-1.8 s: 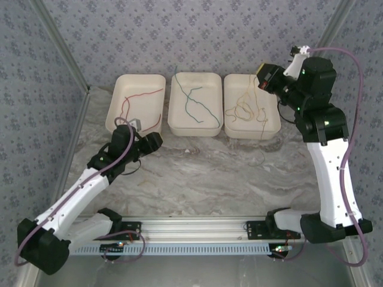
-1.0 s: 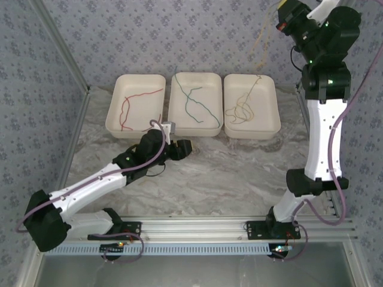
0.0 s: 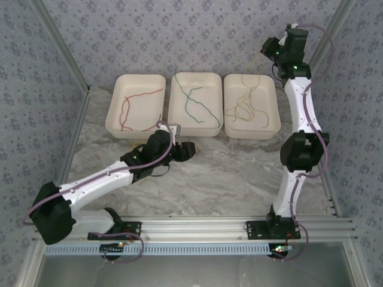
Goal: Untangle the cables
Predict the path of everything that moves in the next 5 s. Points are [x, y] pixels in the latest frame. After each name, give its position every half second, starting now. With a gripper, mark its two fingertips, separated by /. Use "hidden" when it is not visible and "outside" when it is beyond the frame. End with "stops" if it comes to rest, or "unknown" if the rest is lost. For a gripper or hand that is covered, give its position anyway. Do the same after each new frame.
yellow cable: [255, 90] [256, 92] [257, 94] [257, 96] stops
yellow cable: [141, 165] [141, 165] [141, 165] [141, 165] [141, 165] [141, 165] [141, 165] [144, 165] [171, 152] [194, 141] [198, 139]
yellow cable: [137, 149] [137, 149] [137, 149] [137, 149] [137, 149] hidden [137, 149] [137, 149] [173, 148] [202, 148] [202, 150]
robot's left gripper: [183, 147]/[194, 146] [183, 148]/[194, 147] [183, 148]/[194, 148] [178, 147]/[189, 147] [172, 149]/[184, 149] [155, 153]/[167, 150] [128, 172]/[140, 164] [135, 169]/[139, 166] [158, 137]/[158, 137] [188, 118]/[188, 118] [204, 119]/[204, 119]
robot's right gripper: [267, 42]/[268, 42] [276, 45]/[277, 45] [265, 66]/[265, 67] [262, 78]/[263, 79] [259, 91]/[264, 96] [261, 80]/[270, 88] [243, 87]/[254, 92] [190, 158]/[201, 156] [194, 143]/[203, 145] [212, 131]/[218, 138] [217, 150]/[223, 158]

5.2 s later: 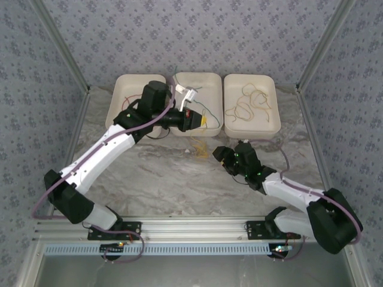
yellow cable: [200, 138] [206, 135] [205, 138] [205, 137] [205, 135] [207, 138] [210, 146] [214, 153] [216, 156] stops
yellow cable: [202, 151] [208, 145] [208, 152] [209, 149] [211, 146] [217, 144] [229, 145] [242, 146] [246, 144] [243, 143] [243, 142]
robot's left gripper: [205, 120]/[205, 120] [211, 120]/[211, 120] [211, 118]/[211, 118] [210, 118]/[210, 118] [210, 118]/[210, 118] [191, 112]/[191, 112] [124, 114]/[125, 113] [113, 110]/[114, 110] [194, 141]/[205, 144] [225, 149]/[235, 149] [217, 145]/[227, 148]
robot's right gripper: [214, 152]/[221, 160] [215, 147]/[220, 155] [209, 145]/[213, 151] [209, 150]/[213, 157] [209, 144]/[210, 147] [230, 139]/[230, 139] [271, 133]/[271, 134] [271, 142]/[271, 142] [266, 122]/[266, 123] [257, 125]/[258, 125] [258, 122]/[259, 122]

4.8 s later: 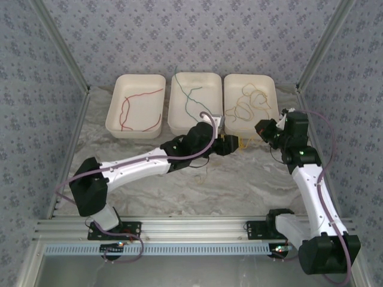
yellow cable: [218, 155] [220, 153] [221, 153] [220, 151] [204, 138] [192, 142] [181, 146] [186, 147] [189, 149] [191, 149] [188, 147]
yellow cable: [243, 143] [244, 140] [246, 140] [247, 139] [244, 132] [233, 142] [204, 149] [203, 154] [203, 155] [202, 155] [205, 153]
robot's left gripper: [226, 138]/[237, 140] [208, 150]/[218, 158] [224, 142]/[235, 156] [225, 141]/[225, 141] [191, 128]/[191, 129] [177, 129]/[177, 129] [177, 129]/[177, 129] [185, 131]/[185, 131] [189, 130]/[189, 131] stops
robot's right gripper: [256, 125]/[257, 125] [261, 118]/[261, 119] [259, 120]/[259, 120] [266, 119]/[266, 120] [274, 119]/[275, 120] [255, 129]/[255, 130] [247, 139]/[251, 144] [219, 145]/[227, 150] [206, 145]/[212, 153] [204, 147]/[208, 155] [206, 146]/[206, 146]

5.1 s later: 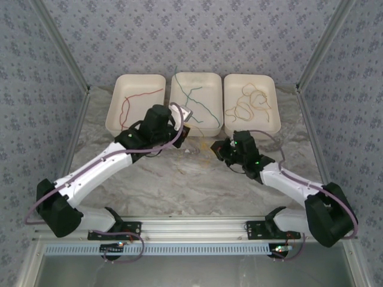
yellow cable: [188, 146] [168, 125] [174, 113] [190, 112] [208, 109] [216, 104] [221, 100] [224, 98] [225, 98] [229, 90] [254, 69]
yellow cable: [206, 152] [226, 161] [233, 169] stops
robot's left gripper: [187, 127]/[188, 128] [152, 93]/[152, 94] [165, 96]/[166, 96] [180, 93]/[180, 93] [204, 79]/[204, 79] [215, 73]/[215, 73] [218, 74]/[219, 74] [221, 75]/[221, 75] [222, 76]/[222, 76] [225, 75]/[226, 75] [247, 60]/[247, 60]
robot's right gripper: [211, 147]/[211, 147] [245, 159]/[245, 160] [233, 147]/[242, 154] [223, 135]/[229, 141] [221, 117]/[231, 121] [230, 119]/[241, 120] [229, 118]/[240, 118] [221, 131]/[242, 124] [226, 114]/[245, 108] [253, 93]/[254, 93] [283, 59]/[284, 59]

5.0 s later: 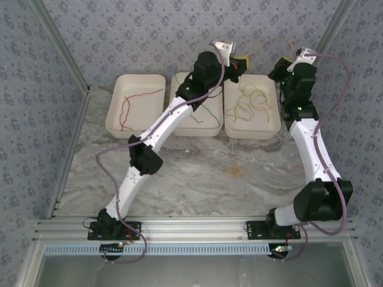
yellow cable: [254, 69] [250, 84] [248, 94] [247, 94] [246, 100] stops
yellow cable: [233, 170] [233, 170] [233, 170] [233, 170] [233, 170] [233, 170] [233, 170] [233, 170] [232, 159] [231, 139] [229, 137]
robot's left gripper: [247, 60]/[247, 60] [242, 63]/[243, 63] [239, 85]/[240, 84] [238, 81]/[243, 79] [233, 93]/[242, 90] [235, 84]/[246, 83] [211, 130]/[218, 130] [216, 175]/[222, 175] [215, 168]/[221, 168] [209, 168]/[218, 169] [205, 160]/[215, 161]
robot's right gripper: [283, 59]/[284, 59] [283, 65]/[283, 66] [275, 78]/[275, 78] [272, 76]/[273, 76] [264, 84]/[264, 84] [251, 80]/[261, 84] [250, 106]/[260, 110] [238, 165]/[244, 174] [239, 164]/[241, 172] [238, 140]/[238, 140] [234, 134]/[234, 135]

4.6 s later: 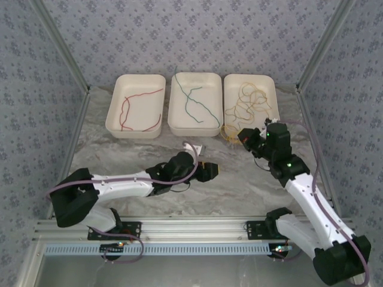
yellow cable: [231, 135] [229, 138] [226, 140] [224, 142] [226, 142] [203, 139] [182, 127] [175, 112] [168, 97] [187, 103] [178, 100]
robot's left gripper: [209, 165]/[218, 167] [205, 156]/[215, 158] [206, 153]/[213, 153] [215, 152]/[219, 150] [202, 138]/[202, 138] [156, 107]/[157, 107] [156, 96]/[156, 96] [164, 82]/[164, 81] [159, 61]/[160, 61] [161, 64]/[161, 63] [164, 69]/[164, 69]
robot's right gripper: [238, 133]/[239, 134] [233, 135]/[233, 135] [229, 136]/[229, 137] [228, 135]/[228, 135] [233, 137]/[233, 138] [229, 150]/[229, 151] [205, 167]/[205, 167] [198, 160]/[199, 160] [221, 154]/[230, 156] [212, 161]/[219, 163] [196, 164]/[204, 161]

